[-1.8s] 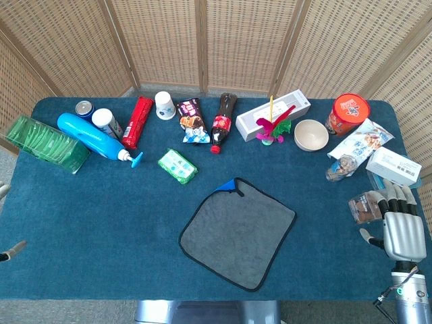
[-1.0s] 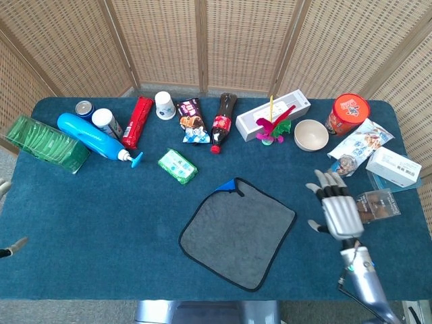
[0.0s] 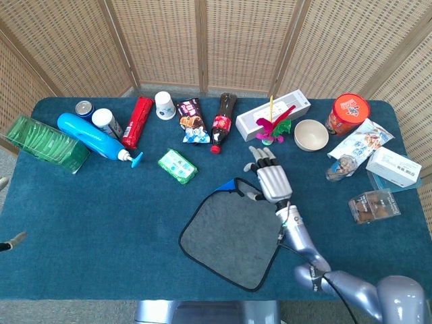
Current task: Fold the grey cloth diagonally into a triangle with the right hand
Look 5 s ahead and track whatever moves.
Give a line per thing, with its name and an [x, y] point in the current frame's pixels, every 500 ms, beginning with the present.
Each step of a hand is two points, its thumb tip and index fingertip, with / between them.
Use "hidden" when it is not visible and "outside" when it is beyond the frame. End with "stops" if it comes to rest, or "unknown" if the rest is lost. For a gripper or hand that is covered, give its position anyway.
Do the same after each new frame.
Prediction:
right robot hand: [248, 194]/[244, 170] [234, 197]/[229, 171] [232, 196]/[229, 174] [230, 195]/[228, 176] [228, 189]/[227, 177] [227, 188]/[227, 180] [227, 188]/[227, 183] [227, 189]/[228, 186] [227, 194]/[228, 190] [228, 203]/[227, 200] [227, 220]/[227, 217]

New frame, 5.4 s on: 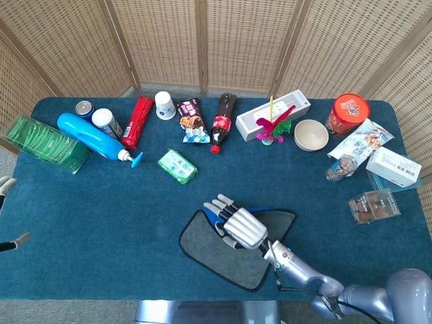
grey and blue cloth: [238, 242] [238, 245] [239, 247] [239, 248] [240, 249] stops
right robot hand: [224, 238]/[223, 235] [225, 250]/[224, 247] [231, 260]/[229, 256] [237, 269]/[235, 265] [239, 276]/[238, 273] [242, 282]/[240, 278] [243, 286]/[241, 282] [246, 286]/[244, 283] [246, 288]/[244, 284] [248, 290]/[246, 286] [249, 290]/[246, 287]

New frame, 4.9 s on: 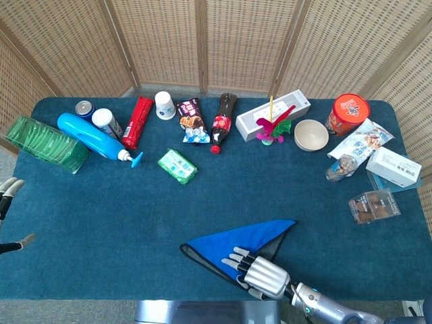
right robot hand: [249, 291]/[247, 288] [246, 285]/[242, 284] [248, 287]/[239, 284] [263, 307]/[227, 276] [260, 302]/[228, 272] [246, 288]/[232, 260] [244, 285]/[247, 263] [247, 281]/[261, 265] [249, 281]/[253, 258] [251, 276]/[246, 245] [256, 255]/[253, 227]

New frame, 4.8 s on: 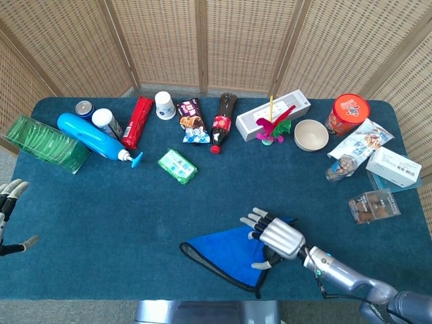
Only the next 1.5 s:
right robot hand: [252, 265]/[249, 237] [259, 244]/[258, 216] [294, 216]/[303, 176] [336, 206]/[351, 156]

